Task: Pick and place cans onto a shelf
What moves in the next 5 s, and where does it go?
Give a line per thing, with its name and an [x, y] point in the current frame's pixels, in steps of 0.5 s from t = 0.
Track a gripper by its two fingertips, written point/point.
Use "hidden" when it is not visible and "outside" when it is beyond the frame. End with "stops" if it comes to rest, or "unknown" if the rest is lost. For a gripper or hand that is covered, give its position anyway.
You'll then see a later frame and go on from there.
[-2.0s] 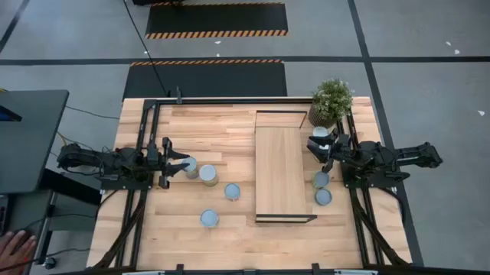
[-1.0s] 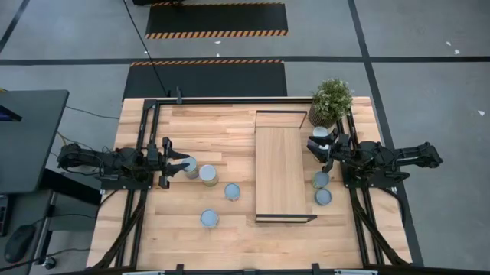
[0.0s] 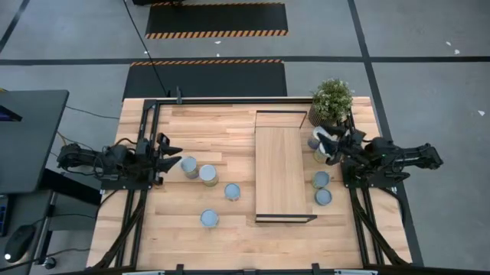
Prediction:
tall can with yellow-green label: [324, 153] [324, 153] [324, 153] [324, 153] [324, 153] [324, 153] [323, 153] [322, 153] [322, 152] [320, 151] [311, 151]
robot's left gripper: [183, 150]/[182, 157] [188, 152]/[187, 159] [197, 157]/[196, 164] stops
robot's right gripper: [317, 132]/[320, 123] [314, 130]/[317, 121] [300, 131]/[305, 122] [306, 135]/[313, 126] [315, 145]/[328, 132] [321, 148]/[336, 136] [320, 152]/[335, 140] [318, 149]/[333, 138] [318, 155]/[333, 145] [320, 158]/[331, 149] [315, 157]/[326, 147]

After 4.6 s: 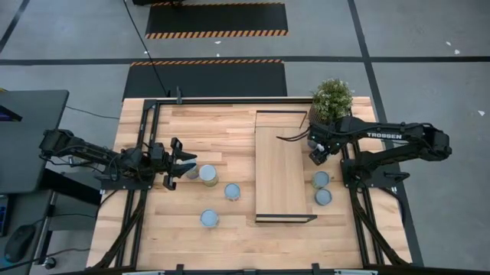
tall can with yellow-green label: [320, 151] [309, 151] [289, 150] [268, 150] [265, 151] [267, 151] [267, 146] [267, 140] stops
robot's right gripper: [319, 158]/[330, 149] [311, 156]/[322, 146] [289, 157]/[298, 145] [270, 159]/[277, 146] [265, 160]/[272, 147] [266, 159]/[274, 145] [266, 151]/[276, 138] [263, 143]/[272, 129] [265, 147]/[271, 130] [280, 155]/[285, 137] [283, 153]/[288, 136]

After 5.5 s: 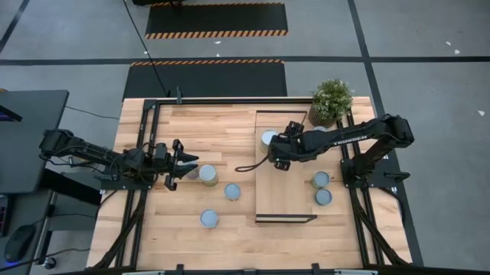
robot's left gripper: [199, 158]/[198, 165] [199, 158]/[198, 165] [199, 158]/[198, 165] [199, 157]/[198, 164] [195, 163]/[193, 171] [196, 165]/[193, 173] [196, 166]/[193, 174] [194, 165]/[191, 173] [192, 158]/[190, 166] stops
robot's right gripper: [279, 151]/[285, 134] [282, 157]/[283, 140] [284, 161]/[279, 146] [282, 161]/[278, 145] [280, 161]/[277, 145] [283, 158]/[280, 142] [292, 159]/[290, 142] [289, 169]/[290, 151] [273, 177]/[273, 159] [269, 167]/[272, 148] [273, 167]/[274, 149]

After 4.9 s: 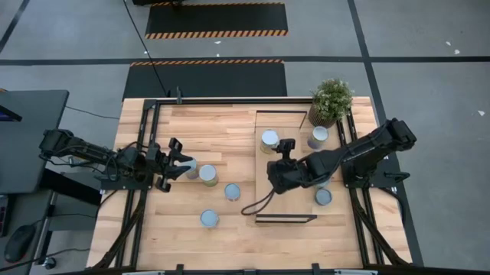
robot's right gripper: [272, 167]/[273, 149] [270, 177]/[271, 158] [270, 178]/[270, 159] [260, 176]/[260, 159] [261, 177]/[261, 160] [265, 176]/[265, 159] [268, 165]/[267, 149] [270, 150]/[268, 135] [263, 139]/[262, 124] [272, 151]/[270, 135] [260, 163]/[259, 146]

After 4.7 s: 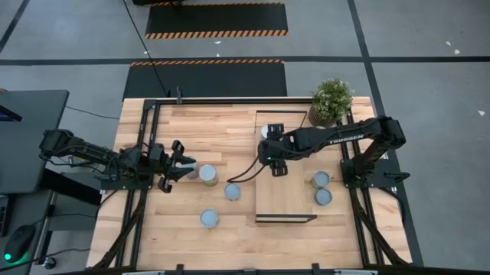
robot's left gripper: [196, 161]/[193, 168] [194, 163]/[191, 171] [191, 161]/[189, 169] [191, 160]/[189, 169] [192, 161]/[190, 169] [193, 162]/[192, 170] [193, 162]/[191, 170] [195, 163]/[193, 172] [196, 156]/[195, 164] [204, 160]/[205, 172] [201, 181]/[202, 192]
robot's right gripper: [269, 158]/[268, 142] [260, 158]/[260, 141] [275, 155]/[276, 138] [272, 152]/[272, 135] [262, 157]/[261, 140] [263, 163]/[262, 143] [258, 175]/[256, 153] [275, 173]/[275, 151] [287, 178]/[290, 156] [288, 179]/[290, 158] [289, 183]/[290, 161]

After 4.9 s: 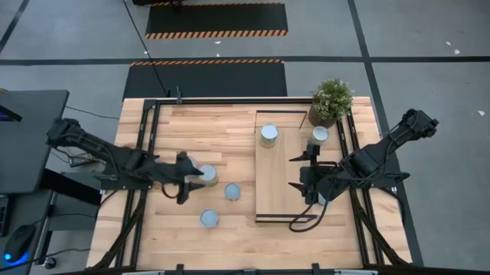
robot's left gripper: [204, 176]/[205, 187] [199, 196]/[202, 208] [200, 214]/[205, 227] [208, 221]/[213, 234] [204, 223]/[210, 242] [208, 219]/[213, 238] [199, 187]/[202, 205] [205, 163]/[207, 178] [194, 164]/[199, 176] [197, 165]/[201, 183] [205, 167]/[207, 185]
robot's right gripper: [289, 183]/[290, 161] [293, 187]/[292, 166] [297, 193]/[295, 172] [300, 195]/[298, 174] [302, 193]/[300, 172] stops

